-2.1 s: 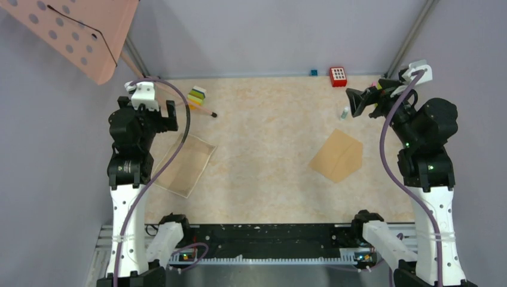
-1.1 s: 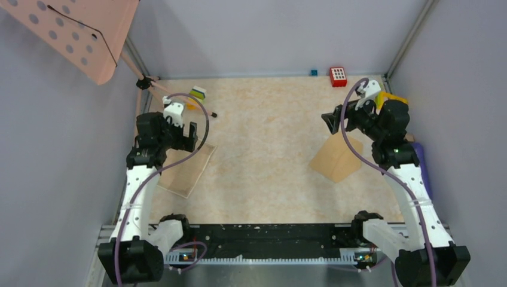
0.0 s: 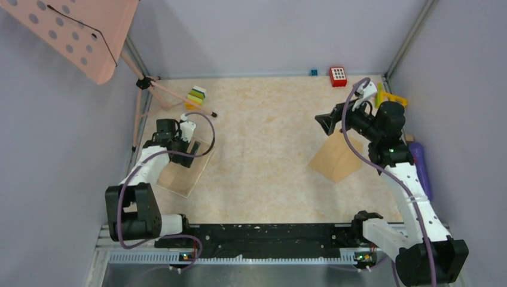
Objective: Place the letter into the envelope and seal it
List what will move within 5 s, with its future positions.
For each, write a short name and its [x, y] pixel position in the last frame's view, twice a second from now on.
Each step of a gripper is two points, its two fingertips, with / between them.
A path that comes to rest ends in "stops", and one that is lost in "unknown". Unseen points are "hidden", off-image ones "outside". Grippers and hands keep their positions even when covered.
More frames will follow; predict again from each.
cream paper letter: [185, 165] [184, 166] [195, 161] [204, 159] [204, 159] [203, 158] [202, 157] [213, 137] [237, 112] [260, 113] [283, 114]
robot's left gripper: [170, 154]/[189, 162] [184, 159]/[201, 166] [197, 155]/[212, 159] [211, 153]/[224, 154] [215, 152]/[226, 153] [210, 146]/[220, 149] [207, 145]/[216, 149] [201, 135]/[212, 142] [201, 107]/[212, 118] [225, 101]/[233, 115] [243, 102]/[247, 116]
robot's right gripper: [316, 116]/[335, 105] [262, 138]/[273, 133] [233, 138]/[243, 139] [229, 139]/[239, 144] [227, 143]/[235, 151] [221, 145]/[226, 151] [223, 151]/[223, 151] [230, 140]/[230, 140] [246, 106]/[246, 106] [281, 99]/[282, 98] [299, 108]/[299, 107]

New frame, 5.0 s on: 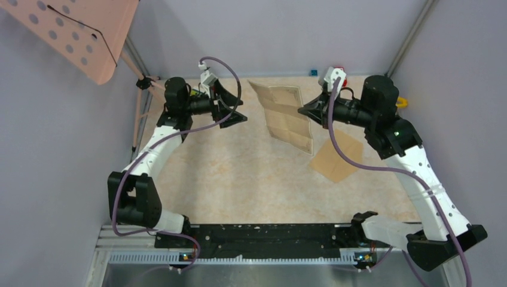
cream paper letter: [284, 114] [294, 126] [295, 116] [294, 110] [293, 112] [293, 112] [291, 116] stops
robot's left gripper: [243, 103]/[247, 117] [250, 109]/[252, 122] [257, 113]/[256, 119] [269, 116]/[267, 123] [272, 117]/[270, 122] [271, 119]/[271, 121] [270, 122]/[270, 122] [266, 132]/[266, 132] [263, 119]/[262, 129] [261, 111]/[260, 123] [265, 113]/[263, 124]
robot's right gripper: [298, 109]/[299, 108] [299, 107]/[299, 107] [302, 95]/[302, 95] [304, 90]/[304, 90] [305, 91]/[306, 90] [307, 89]/[308, 89] [303, 99]/[308, 91] [302, 107]/[303, 103] [304, 106]/[304, 106] [307, 102]/[307, 101] [308, 102]/[308, 102]

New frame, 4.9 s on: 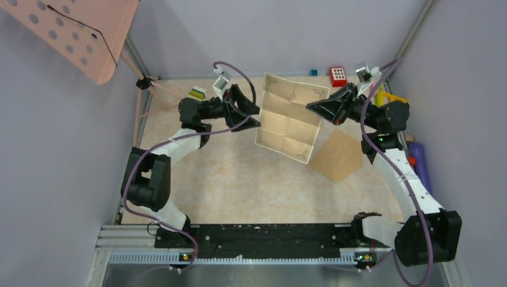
cream paper letter: [291, 118] [291, 115] [289, 120] [282, 132] [277, 146] [276, 155] stops
robot's left gripper: [263, 111]/[261, 123] [267, 120]/[267, 121] [267, 121]/[267, 121] [265, 120]/[265, 120] [264, 132]/[264, 132] [264, 141]/[264, 141] [264, 141]/[264, 141] [264, 141]/[264, 141] [248, 109]/[251, 126] [266, 120]/[268, 139] [266, 125]/[269, 141]
robot's right gripper: [307, 103]/[307, 103] [308, 102]/[308, 102] [306, 110]/[308, 101] [306, 123]/[305, 106] [290, 136]/[293, 116] [284, 142]/[286, 127] [284, 144]/[285, 135] [284, 141]/[284, 141] stops

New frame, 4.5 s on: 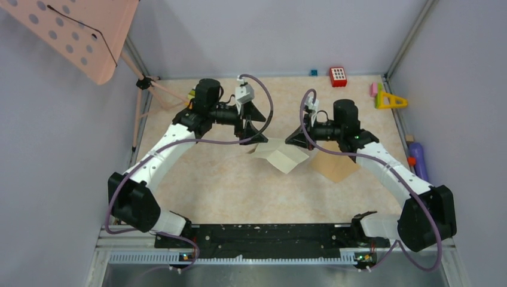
cream paper letter: [279, 154] [279, 153] [279, 152] [277, 149] [277, 148] [277, 146] [277, 146] [276, 146] [275, 145] [274, 143] [276, 140]
robot's left gripper: [266, 120]/[268, 139] [266, 125]/[269, 140] [266, 131]/[267, 136] [267, 134]/[267, 134] [267, 134]/[267, 134] [266, 132]/[266, 132] stops
robot's right gripper: [285, 141]/[285, 140] [285, 140]/[285, 140] [284, 140]/[285, 140] [283, 144]/[285, 137] [286, 146]/[288, 140] [289, 147]/[290, 144] [293, 150]/[295, 146] [295, 152]/[297, 146] [294, 157]/[300, 143] [282, 147]/[290, 132] [286, 138]/[286, 138]

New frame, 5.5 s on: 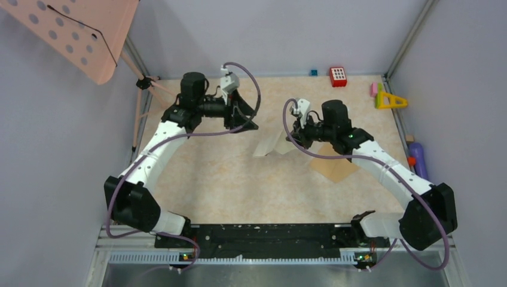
cream paper letter: [275, 141] [270, 154] [273, 154] [274, 153] [275, 153] [275, 151] [276, 148] [276, 149] [277, 149] stops
robot's left gripper: [256, 114]/[258, 126] [265, 119]/[267, 134] [271, 132]/[272, 140] [272, 136]/[272, 141] [272, 142]/[272, 142] [271, 141]/[271, 141] [271, 139]/[271, 139] [272, 138]/[272, 138] [273, 139]/[273, 139] [274, 134]/[275, 139] [275, 136]/[276, 143]
robot's right gripper: [286, 138]/[286, 138] [283, 143]/[283, 143] [282, 146]/[282, 145] [282, 145]/[283, 145] [283, 143]/[283, 143] [287, 145]/[292, 129] [288, 136]/[294, 118] [275, 138]/[280, 123] [277, 132]/[277, 131] [278, 135]/[278, 135] [278, 137]/[278, 136]

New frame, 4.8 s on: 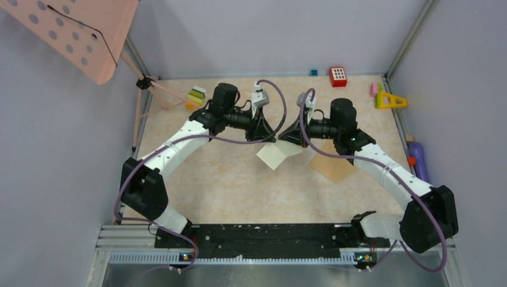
cream paper letter: [279, 152] [282, 149] [285, 146] [285, 146] [286, 146] [284, 143] [283, 142] [284, 145] [283, 148] [282, 151] [281, 154]
robot's right gripper: [278, 137]/[278, 136] [283, 133]/[283, 132] [287, 130]/[287, 129] [289, 128]/[290, 127] [288, 131]/[289, 130] [288, 132]/[288, 131] [288, 149]/[289, 130] [301, 126]/[305, 113] [286, 147]/[288, 134] [282, 151]/[282, 141] [282, 150]/[281, 148]

